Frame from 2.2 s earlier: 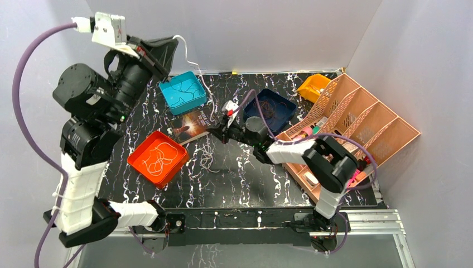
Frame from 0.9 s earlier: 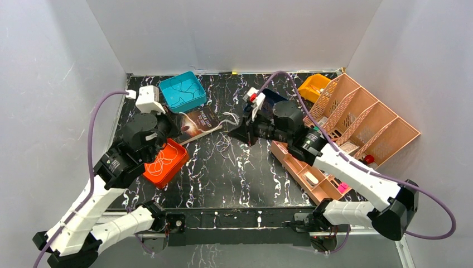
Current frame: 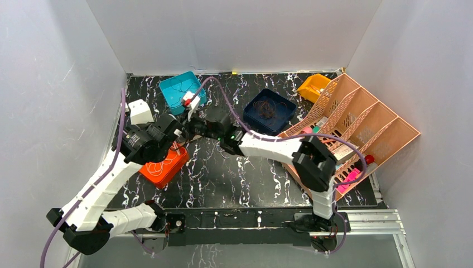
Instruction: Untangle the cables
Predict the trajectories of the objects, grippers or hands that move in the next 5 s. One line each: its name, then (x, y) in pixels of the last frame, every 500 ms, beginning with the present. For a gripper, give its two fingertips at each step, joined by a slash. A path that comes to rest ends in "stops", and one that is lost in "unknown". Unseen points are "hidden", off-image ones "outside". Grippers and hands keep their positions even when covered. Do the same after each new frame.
white cable: (179, 146) (170, 157) (164, 158) (160, 158) stops
robot's left gripper: (144, 142)/(146, 141) (143, 145)/(145, 145) (145, 154)/(146, 154) (141, 159)/(142, 158) (138, 159)/(146, 151) (136, 157)/(149, 145) (141, 152)/(154, 141) (148, 141)/(159, 135) (161, 139)/(173, 139) (160, 139)/(170, 139) (157, 144)/(164, 144)
robot's right gripper: (170, 127)/(170, 127) (159, 142)/(159, 142) (164, 149)/(164, 149) (167, 158)/(167, 158) (166, 159)/(168, 154) (170, 158)/(173, 149) (192, 155)/(197, 147) (212, 161)/(219, 154) (219, 169)/(226, 162) (221, 171)/(227, 164) (221, 173)/(227, 166)

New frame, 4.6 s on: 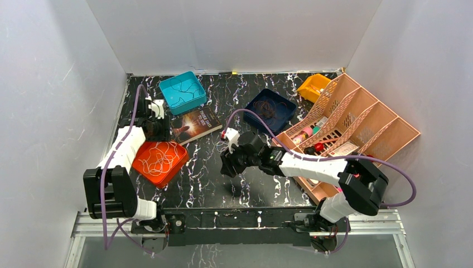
robot's left gripper: (160, 140)/(170, 139) (157, 145)/(163, 144) (157, 153)/(163, 152) (156, 157)/(161, 156) (150, 145)/(160, 142) (151, 134)/(161, 131) (191, 130)/(201, 130) (220, 140)/(228, 141) (220, 137)/(229, 138) (223, 141)/(227, 142) (224, 137)/(225, 137)
robot's right gripper: (221, 171)/(227, 164) (221, 173)/(227, 166) (220, 174)/(227, 166) (220, 174)/(227, 166) (222, 171)/(229, 163) (231, 161)/(240, 155) (244, 156)/(255, 154) (246, 165)/(256, 163) stops

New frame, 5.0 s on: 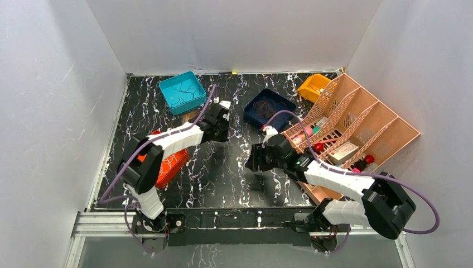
thin white cable: (224, 139) (228, 142) (230, 146) (231, 147) (233, 146) (236, 147) (239, 149) stops
robot's left gripper: (224, 138)/(225, 138) (223, 148)/(224, 148) (231, 150)/(233, 151) (233, 152)/(235, 152) (233, 152)/(235, 153) (225, 147)/(235, 149) (231, 144)/(240, 146) (233, 143)/(241, 144) (232, 142)/(236, 142) (225, 143)/(226, 143) (221, 141)/(228, 142)
robot's right gripper: (246, 164)/(256, 162) (245, 149)/(254, 150) (241, 146)/(249, 148) (242, 144)/(248, 146) (239, 144)/(239, 144) (244, 142)/(244, 142) (246, 143)/(246, 143) (244, 144)/(244, 144) (242, 143)/(242, 143) (246, 141)/(246, 141) (250, 140)/(250, 140)

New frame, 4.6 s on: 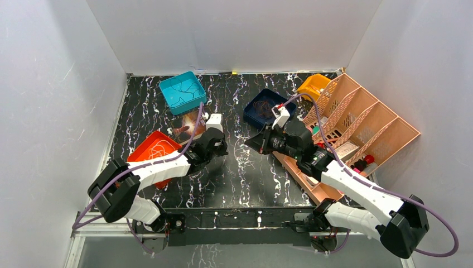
thin white cable: (239, 149) (240, 148) (241, 148) (241, 146) (240, 144) (240, 141) (239, 139) (239, 138) (234, 143) (236, 137) (227, 133)
robot's left gripper: (225, 143)/(226, 143) (221, 141)/(228, 142) (232, 137)/(241, 141) (236, 139)/(244, 143) (239, 140)/(240, 140) (241, 133)/(242, 134) (233, 137)/(234, 138) (231, 137)/(232, 138) (222, 135)/(223, 135) (223, 137)/(224, 137) (197, 131)/(199, 131)
robot's right gripper: (246, 141)/(246, 141) (250, 140)/(250, 140) (246, 142)/(246, 142) (242, 141)/(242, 141) (239, 138)/(239, 138) (242, 129)/(243, 129) (248, 122)/(248, 122) (261, 119)/(261, 119) (266, 114)/(266, 114) (270, 111)/(270, 111) (249, 120)/(249, 120)

